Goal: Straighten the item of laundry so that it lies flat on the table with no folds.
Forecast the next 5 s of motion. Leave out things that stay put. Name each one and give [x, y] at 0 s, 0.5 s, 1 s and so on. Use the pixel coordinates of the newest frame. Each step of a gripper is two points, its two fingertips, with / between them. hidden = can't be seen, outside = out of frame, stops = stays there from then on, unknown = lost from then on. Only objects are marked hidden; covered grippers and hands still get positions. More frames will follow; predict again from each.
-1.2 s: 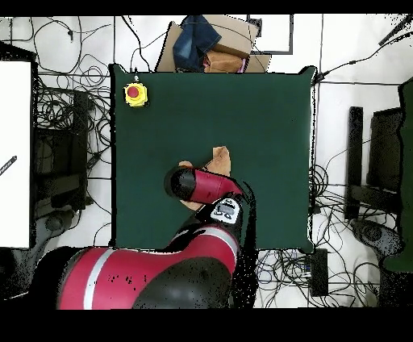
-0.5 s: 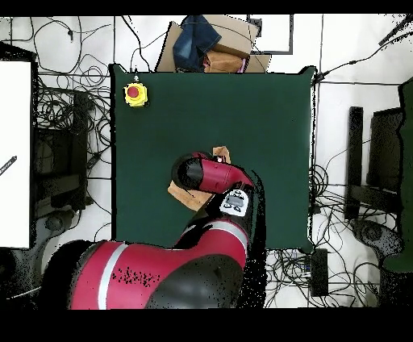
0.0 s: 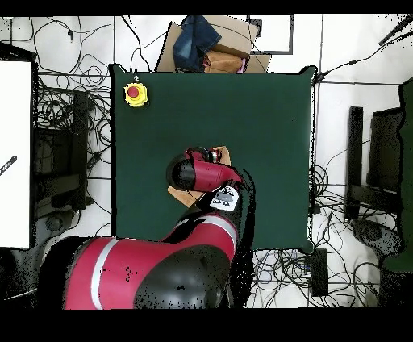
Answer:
robot gripper: [191, 163]/[206, 165] [191, 165]/[206, 167] [197, 166]/[212, 168] [194, 166]/[210, 169] [193, 164]/[208, 166] [194, 160]/[210, 162] [195, 156]/[210, 159] [202, 160]/[217, 162] [205, 161]/[220, 163] [206, 161]/[220, 163] [210, 161]/[218, 163]

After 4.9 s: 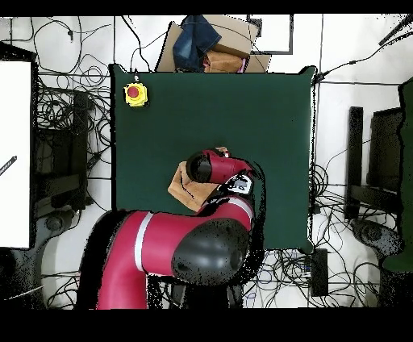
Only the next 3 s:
robot gripper: [209, 161]/[219, 163] [212, 161]/[216, 162] [211, 161]/[215, 162] [211, 161]/[215, 162] [212, 160]/[216, 161] [213, 157]/[217, 158] [214, 154]/[218, 154]

